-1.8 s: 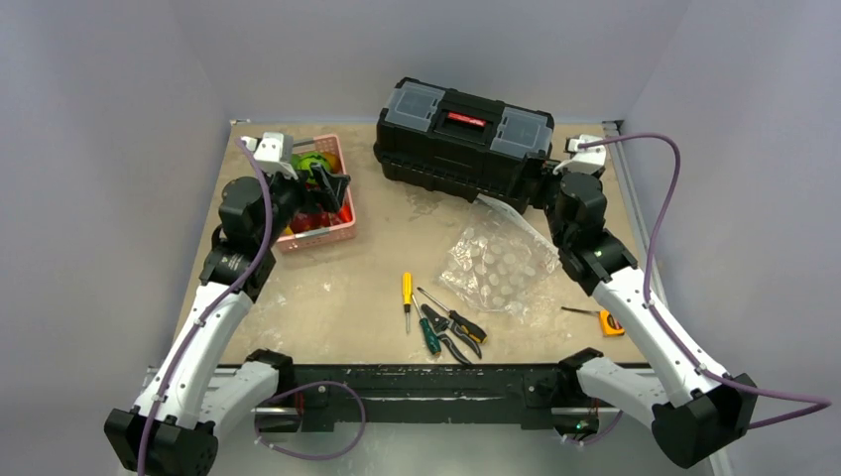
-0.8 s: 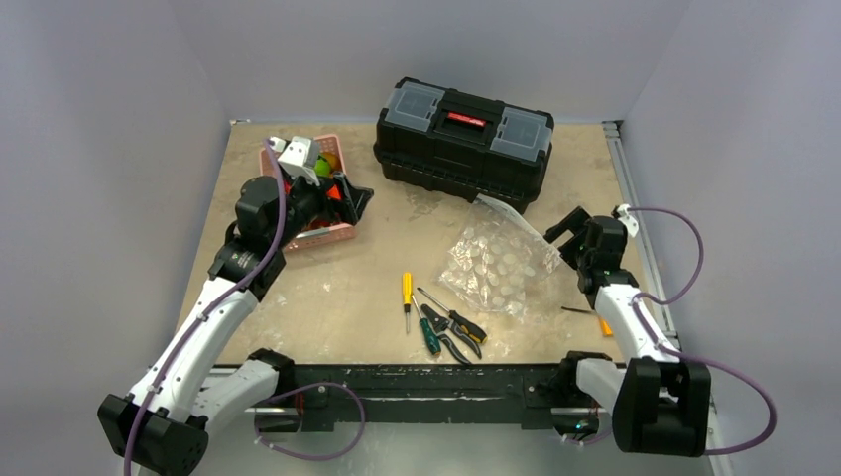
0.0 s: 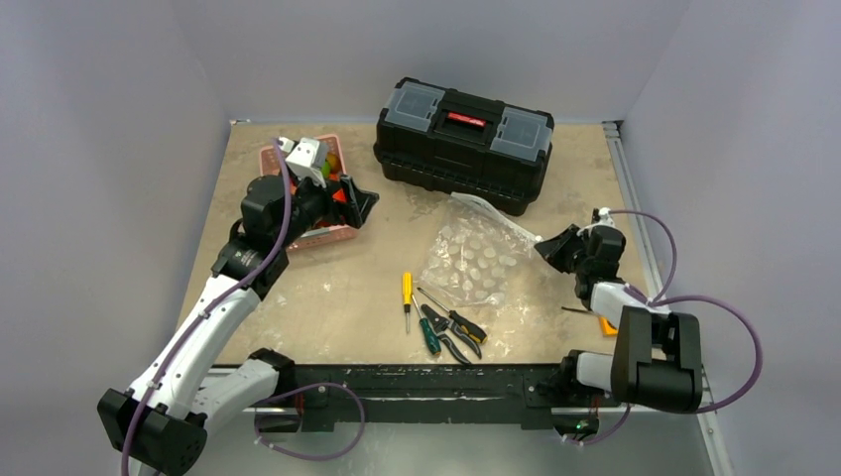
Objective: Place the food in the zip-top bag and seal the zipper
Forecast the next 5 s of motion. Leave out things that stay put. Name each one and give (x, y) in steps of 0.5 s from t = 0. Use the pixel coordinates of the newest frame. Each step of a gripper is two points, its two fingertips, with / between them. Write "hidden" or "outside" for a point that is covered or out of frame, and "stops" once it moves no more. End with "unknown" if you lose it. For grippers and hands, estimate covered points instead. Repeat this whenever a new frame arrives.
clear zip-top bag: (476, 251) (448, 234) (470, 221) (463, 243) (463, 254) (464, 256) (454, 255) (444, 255) (443, 256) (449, 265) (437, 254)
yellow screwdriver: (407, 298) (397, 302) (384, 314) stops
robot's left gripper: (342, 183)/(377, 195) (360, 185)/(389, 197) (345, 183)/(377, 192) (362, 195)/(383, 186) (391, 220)/(404, 203) (405, 222)/(418, 206) (401, 250)/(413, 220) (398, 246)/(406, 212) (398, 236)/(406, 199) (412, 239)/(416, 223) (407, 227)/(407, 227)
robot's right gripper: (536, 244)/(537, 245) (492, 218)/(493, 217) (453, 171)/(454, 169) (428, 215)/(429, 214) (444, 196)/(445, 195) (440, 198)/(442, 197) (435, 202)/(436, 200) (438, 201)/(439, 200) (435, 206)/(436, 204) (431, 211)/(432, 210) (423, 229)/(434, 217)

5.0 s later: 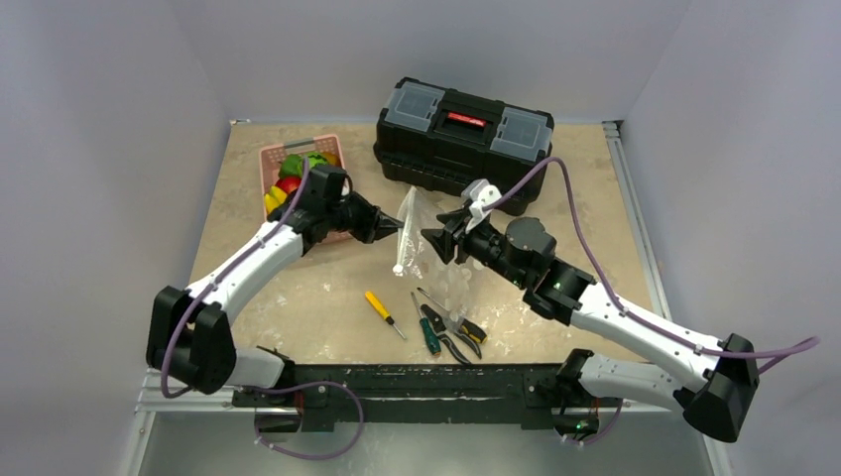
clear zip-top bag: (436, 252) (418, 246) (420, 254) (423, 254) (425, 256) (427, 256) (419, 256) stops
robot's left gripper: (403, 227)/(404, 226) (378, 229)/(379, 228) (397, 235)/(397, 234) (399, 235)/(399, 234) (400, 237)/(401, 237) (394, 240)/(394, 239) (383, 242)/(384, 242) stops
robot's right gripper: (422, 230)/(436, 217) (402, 214)/(438, 201) (397, 215)/(442, 213) (404, 225)/(450, 218) (400, 227)/(445, 220) (407, 231)/(448, 225) (427, 225)/(457, 220) (387, 222)/(425, 213) (384, 226)/(418, 218) (397, 237)/(427, 229) (423, 235)/(425, 235)

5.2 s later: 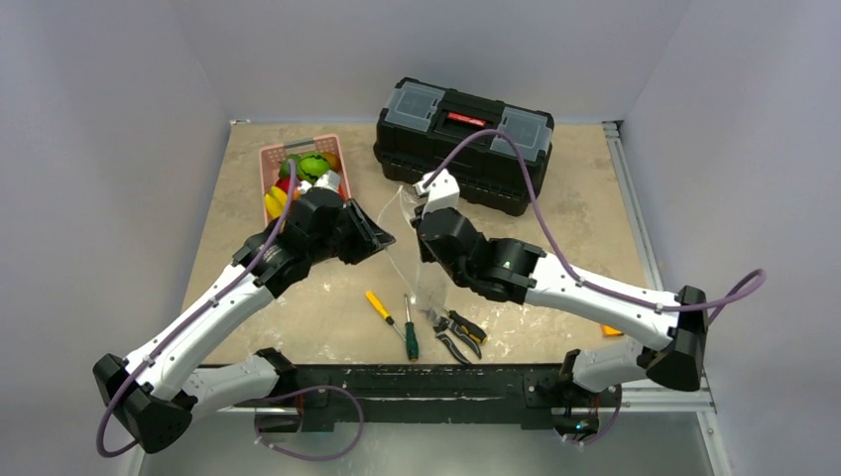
clear zip-top bag: (415, 247) (407, 233) (394, 228) (393, 228) (395, 229) (399, 226) (417, 220) (435, 214) (435, 215) (401, 228) (392, 229)
robot's left gripper: (385, 245)/(393, 240) (392, 232)/(393, 231) (383, 230)/(384, 230) (381, 230)/(382, 229) (377, 232)/(378, 232) (374, 239)/(375, 239) (378, 244)/(403, 240) (320, 209)/(360, 211) (291, 196)/(330, 186) (287, 211)/(325, 205) (285, 220)/(325, 215)
robot's right gripper: (421, 227)/(423, 226) (413, 216)/(422, 213) (384, 229)/(421, 213) (384, 239)/(416, 225) (392, 235)/(409, 228) (427, 215)/(429, 215) (421, 214)/(423, 214) (450, 214)/(452, 213) (447, 212)/(449, 211) (399, 232)/(401, 232) (393, 228)/(395, 227)

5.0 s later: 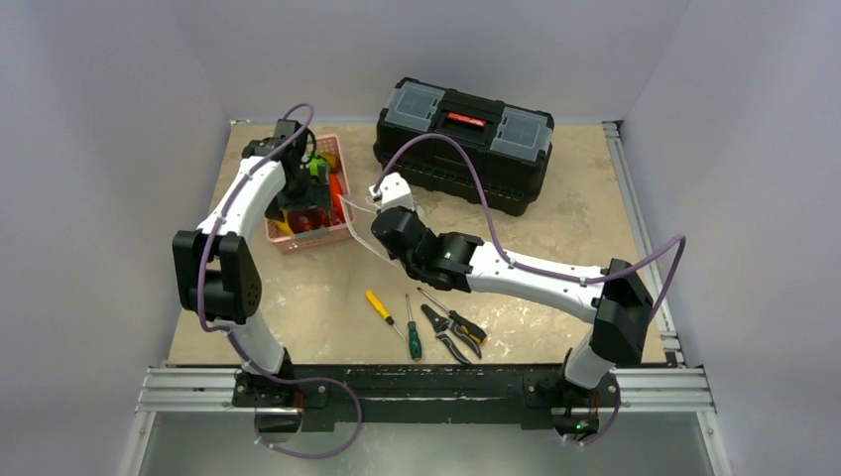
clear zip-top bag: (392, 229) (392, 231) (393, 234) (394, 235) (401, 235) (410, 234) (418, 230) (413, 234) stops
dark red apple: (301, 218) (302, 216) (303, 214) (313, 197) (352, 181) (384, 193) (388, 199) (420, 242) (409, 255) (415, 251) (418, 251)
robot's left gripper: (285, 220)/(324, 214) (287, 224)/(323, 219) (295, 224)/(315, 221) (301, 199)/(325, 195) (354, 191)/(373, 198) (372, 201)/(389, 208) (373, 204)/(394, 212) (364, 198)/(392, 210) (304, 190)/(343, 191) (298, 201)/(328, 193) (317, 215)/(341, 209)
robot's right gripper: (393, 228)/(395, 227) (398, 232)/(400, 231) (400, 231)/(401, 231) (400, 231)/(402, 231) (400, 218)/(402, 218) (400, 209)/(402, 209) (407, 204)/(409, 204) (407, 205)/(409, 205) (413, 207)/(414, 207) stops

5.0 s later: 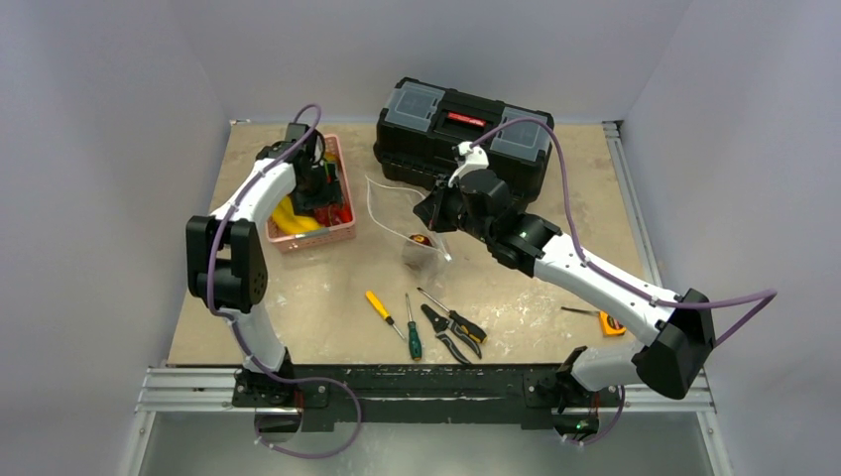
bunch of red grapes: (323, 214) (323, 214) (323, 213) (325, 207) (343, 196) (376, 193) (396, 202) (397, 220) (400, 253) (405, 253) (409, 254)
robot's left gripper: (317, 215)/(341, 209) (316, 218)/(334, 213) (317, 214)/(333, 210) (324, 201)/(329, 200) (339, 181)/(342, 180) (369, 177)/(371, 179) (391, 185)/(393, 187) (389, 188)/(396, 190) (376, 183)/(392, 189) (328, 177)/(350, 173) (328, 201)/(346, 195)

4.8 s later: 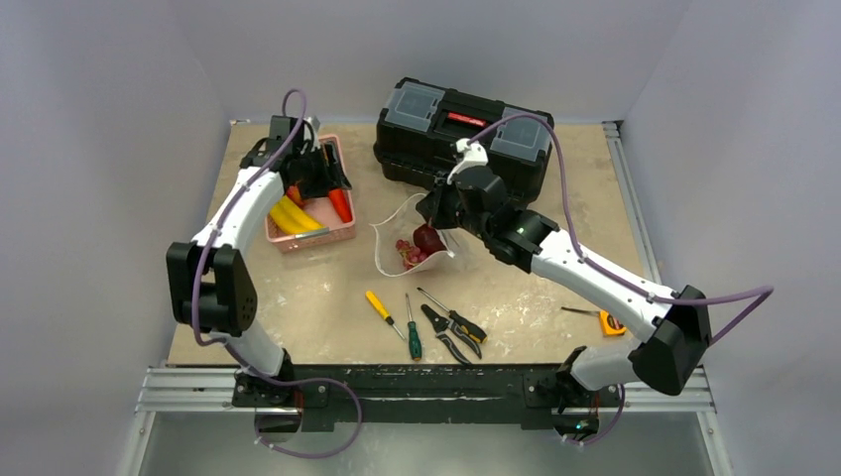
pink plastic basket: (307, 192) (307, 192) (307, 192) (308, 193) (309, 205) (311, 217) (312, 224) stops
yellow bananas: (293, 216) (293, 216) (293, 216) (293, 217) (291, 227) (290, 238) (290, 243) (294, 243) stops
orange-red carrot: (339, 200) (339, 200) (339, 200) (339, 201) (340, 215) (341, 229) (340, 238) stops
bright red pepper: (293, 188) (294, 189) (296, 191) (297, 193) hidden hidden hidden (309, 221) (313, 222) stops
small orange-brown fruit: hidden (330, 162) (330, 162) (331, 163) (338, 176) (345, 189) (348, 196) (351, 197) stops
robot's left gripper: (329, 193)/(349, 187) (330, 207)/(342, 203) (331, 217)/(346, 211) (333, 221)/(349, 215) (338, 226)/(349, 222) (333, 262)/(340, 258) (323, 233)/(343, 222) (329, 242)/(351, 233) (340, 241)/(350, 236) (331, 239)/(342, 234) (324, 219)/(325, 218)

